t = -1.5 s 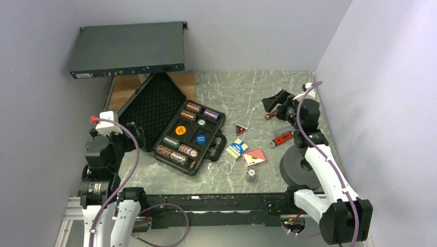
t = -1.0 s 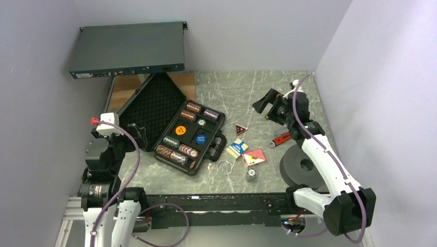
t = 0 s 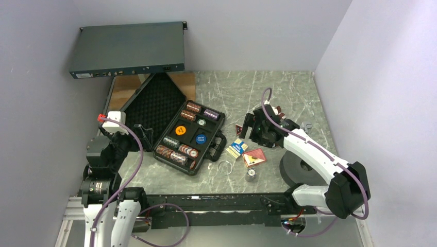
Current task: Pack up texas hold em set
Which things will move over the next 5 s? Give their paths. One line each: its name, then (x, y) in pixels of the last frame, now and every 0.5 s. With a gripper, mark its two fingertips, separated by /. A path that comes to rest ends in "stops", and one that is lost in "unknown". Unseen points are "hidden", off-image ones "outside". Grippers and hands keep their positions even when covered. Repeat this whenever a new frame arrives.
red card box: (254, 158) (254, 158) (254, 158) (254, 158) (253, 158) (251, 157) (255, 158) (268, 162) (272, 164) stops
robot's right gripper: (240, 136)/(259, 143) (237, 137)/(255, 145) (230, 139)/(248, 148) (229, 142)/(244, 151) (229, 143)/(244, 152) (225, 146)/(241, 154) (227, 146)/(243, 152) (236, 148)/(252, 155) (237, 143)/(254, 149) (235, 145)/(251, 153) (232, 143)/(249, 151)

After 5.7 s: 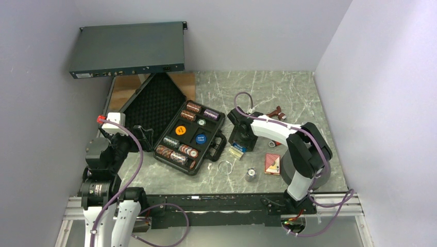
blue and yellow card box: (238, 149) (238, 148) (238, 148) (238, 147) (237, 143) (233, 135) (211, 131) (190, 128) (182, 127) (181, 127) (179, 129)
robot's left gripper: (129, 128)/(151, 129) (129, 128)/(151, 129) (129, 128)/(151, 129) (129, 128)/(151, 129) (129, 128)/(151, 129) (129, 134)/(150, 133) (127, 135)/(149, 134) stops
robot's right gripper: (234, 144)/(246, 150) (230, 144)/(247, 147) (229, 144)/(246, 146) (230, 145)/(245, 146) (231, 145)/(244, 146) (227, 129)/(240, 131) (202, 121)/(215, 126) (183, 122)/(195, 127) (178, 120)/(189, 126) (175, 121)/(186, 127) (175, 123)/(186, 129)

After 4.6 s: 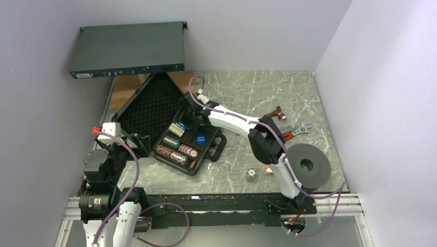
robot's right gripper: (175, 122)/(186, 128) (175, 124)/(187, 130) (175, 124)/(189, 130) (180, 133)/(197, 136) (175, 125)/(175, 125) (171, 123)/(171, 123) (173, 125)/(173, 125) (180, 126)/(180, 126) (178, 124)/(178, 124) (171, 122)/(171, 122) (179, 126)/(179, 126)

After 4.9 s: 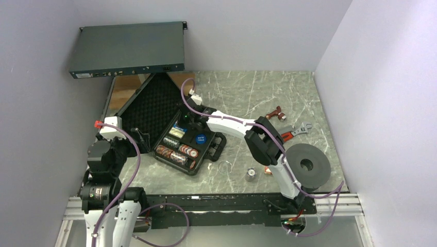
stack of grey poker chips: (251, 175) (251, 175) (251, 175) (251, 175) (251, 175) (251, 175) (251, 175) (251, 175) (251, 175) (245, 164) (232, 142)
robot's left gripper: (125, 136)/(147, 134) (126, 136)/(148, 134) (133, 135)/(154, 135) (141, 134)/(160, 135) (147, 133)/(165, 137) stops
robot's right gripper: (179, 126)/(179, 126) (175, 124)/(187, 125) (199, 122)/(219, 123) (234, 142)/(255, 143) (243, 162)/(263, 164) (244, 168)/(263, 170) (246, 170)/(258, 171) (246, 172)/(258, 173) (247, 172)/(256, 172) (243, 162)/(252, 163) (229, 140)/(238, 141)

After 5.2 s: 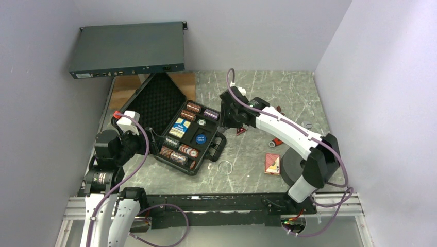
stack of grey poker chips: (223, 128) (212, 124) (209, 123) (210, 123) (210, 124) (211, 124) (211, 125) (211, 124) (209, 124) (200, 123) (202, 122)
robot's right gripper: (221, 125)/(229, 126) (210, 120)/(218, 120) (206, 119)/(214, 120) (209, 121)/(216, 122) (207, 120)/(214, 120) (210, 123)/(217, 124) (210, 123)/(217, 125) (209, 123)/(216, 124) (207, 122)/(215, 123) (198, 121)/(205, 123) (204, 114)/(210, 117)

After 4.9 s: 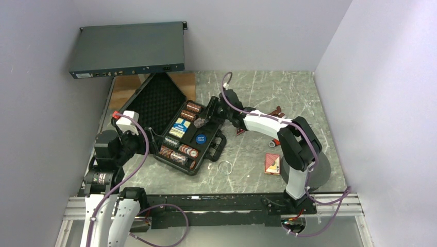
robot's right gripper: (201, 116)/(207, 118) (207, 115)/(213, 118) (206, 117)/(212, 120) (204, 121)/(217, 126) (221, 127)/(222, 128) (217, 129)/(217, 129) (214, 126)/(214, 126) (217, 126)/(218, 126) (210, 112)/(210, 112) (210, 125)/(211, 125) (212, 129)/(212, 129)

